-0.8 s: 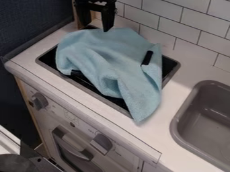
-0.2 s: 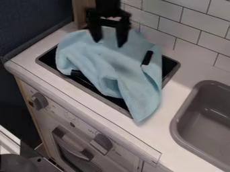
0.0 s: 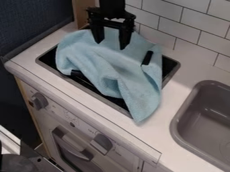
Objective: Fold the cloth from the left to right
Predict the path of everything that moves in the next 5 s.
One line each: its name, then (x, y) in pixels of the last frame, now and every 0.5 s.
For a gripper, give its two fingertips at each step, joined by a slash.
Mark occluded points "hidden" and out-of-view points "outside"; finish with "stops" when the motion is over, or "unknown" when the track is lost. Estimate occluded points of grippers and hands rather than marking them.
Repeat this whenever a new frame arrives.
light blue cloth: (114, 68) (114, 68) (114, 68) (113, 67) (112, 67) (119, 70) (133, 78) (142, 81) (140, 81) stops
black robot gripper: (98, 43)/(122, 50) (81, 38)/(105, 43) (65, 43)/(88, 47) (61, 48)/(76, 51) (69, 42)/(77, 44) (100, 39)/(105, 41) (143, 61)/(149, 63) (167, 88)/(175, 90) (156, 77)/(179, 83) (147, 54)/(180, 61) (129, 38)/(161, 45)

